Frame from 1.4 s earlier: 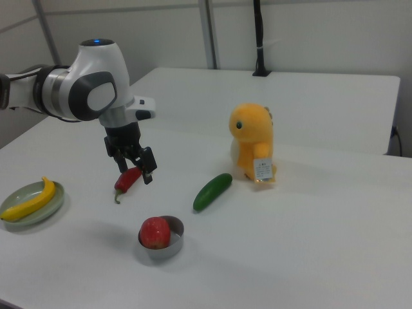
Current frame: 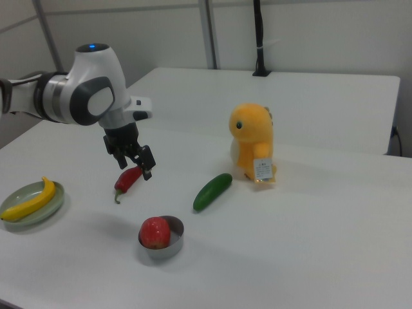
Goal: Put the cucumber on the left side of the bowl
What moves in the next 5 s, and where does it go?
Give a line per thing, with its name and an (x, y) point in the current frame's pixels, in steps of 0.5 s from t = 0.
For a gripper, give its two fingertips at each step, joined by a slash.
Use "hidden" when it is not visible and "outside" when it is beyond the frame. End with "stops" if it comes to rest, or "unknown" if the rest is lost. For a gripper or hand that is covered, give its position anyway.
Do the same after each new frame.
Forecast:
green cucumber: (212, 191) (212, 191) (212, 191) (215, 191) (218, 191) (220, 191) (190, 184) (161, 178) (143, 199) (127, 219) (129, 229)
gripper: (147, 178)/(124, 168) (145, 177)/(124, 167) (172, 178)/(152, 166) (209, 191)/(189, 178) (219, 201)/(200, 189) (220, 200)/(210, 195) (194, 188)/(183, 183) (160, 186)/(150, 182) (130, 212)/(119, 208) (126, 226)/(115, 223) (131, 226)/(109, 221)

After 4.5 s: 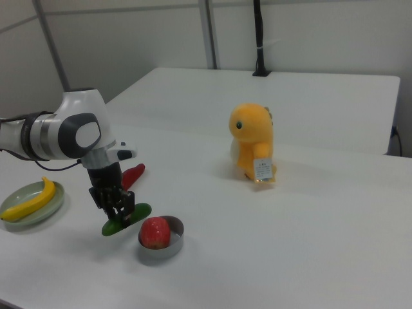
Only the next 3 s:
green cucumber: (127, 219) (129, 229) stops
gripper: (126, 226)/(115, 223) (130, 226)/(110, 221) (133, 202)/(111, 195) (147, 153)/(126, 143) (150, 158)/(128, 149) (148, 162)/(126, 153) (146, 164)/(124, 155)

